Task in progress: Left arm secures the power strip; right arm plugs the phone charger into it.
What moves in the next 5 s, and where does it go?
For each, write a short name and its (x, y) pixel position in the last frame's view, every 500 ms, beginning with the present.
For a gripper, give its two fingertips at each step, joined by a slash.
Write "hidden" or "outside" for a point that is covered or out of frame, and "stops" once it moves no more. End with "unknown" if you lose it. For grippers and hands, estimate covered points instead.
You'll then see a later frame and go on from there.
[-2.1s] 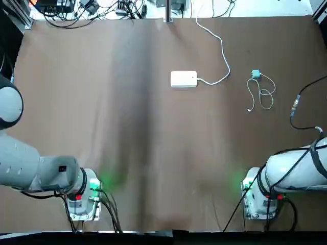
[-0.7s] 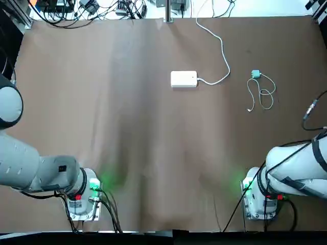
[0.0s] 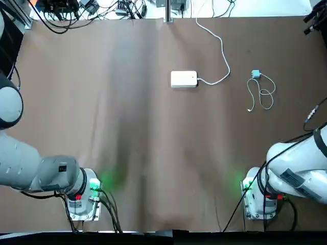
left gripper: (61, 20)/(78, 18) (76, 33)/(91, 30) (90, 43)/(103, 39) (103, 53)/(114, 48) (117, 62)/(125, 57) (127, 67)/(133, 64) (138, 71)/(142, 70) (149, 73)/(152, 72) (160, 75)/(163, 73) (168, 76)/(170, 74) (173, 78)/(175, 76)
right gripper: (304, 21)/(305, 34) (287, 37)/(291, 51) (277, 46)/(282, 60) (269, 52)/(273, 67) (261, 59)/(265, 74) (259, 60)/(262, 75) (258, 63)/(260, 78) (256, 65)/(259, 80) stops

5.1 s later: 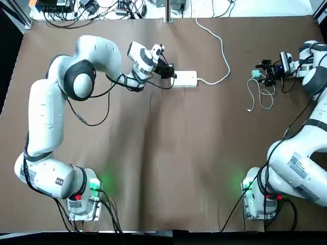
light blue phone charger: (256, 74) (256, 74) (256, 74) (256, 74) (256, 74) (256, 74) (256, 74) (256, 74) (262, 60) (267, 46) (272, 32)
right gripper: (255, 66)/(258, 81) (255, 66)/(257, 80) (254, 66)/(256, 80) (253, 67)/(256, 80) (253, 67)/(255, 79) (253, 68)/(255, 79) (254, 69)/(256, 78) (254, 70)/(256, 78) (260, 57)/(262, 64) (267, 43)/(268, 50) (272, 28)/(273, 35)

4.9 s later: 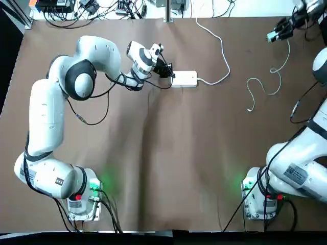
light blue phone charger: (272, 36) (272, 21) (260, 18) (246, 19) (233, 25) (220, 41) (206, 64) (195, 72) (192, 73) (189, 71) (189, 73)
right gripper: (271, 32)/(272, 40) (271, 18)/(272, 24) (259, 16)/(258, 20) (244, 18)/(247, 21) (229, 24)/(236, 26) (216, 40)/(223, 42) (202, 63)/(210, 64) (192, 71)/(199, 72) (188, 72)/(196, 73) (186, 71)/(194, 72) (186, 72)/(193, 74)

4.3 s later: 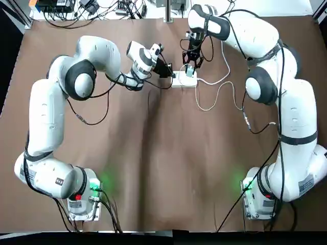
right gripper: (186, 70)/(194, 72) (186, 72)/(193, 73) (185, 73)/(193, 74) (185, 75)/(193, 76) (184, 75)/(192, 76) (184, 75)/(192, 76) (184, 75)/(192, 76) stops

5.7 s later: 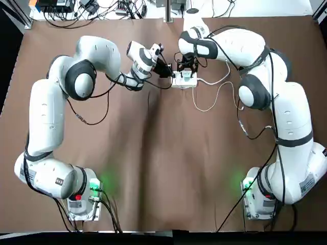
left gripper: (173, 78)/(175, 76) (173, 78)/(176, 76) (172, 78)/(177, 74) (170, 73)/(177, 66) (165, 63)/(174, 54) (154, 56)/(164, 48) (139, 48)/(150, 42) (123, 38)/(135, 35) (105, 26)/(120, 25) outside outside
right gripper: (181, 77)/(192, 77) (187, 61)/(200, 62) (204, 36)/(219, 39) (222, 14)/(237, 20) outside outside outside outside outside outside outside

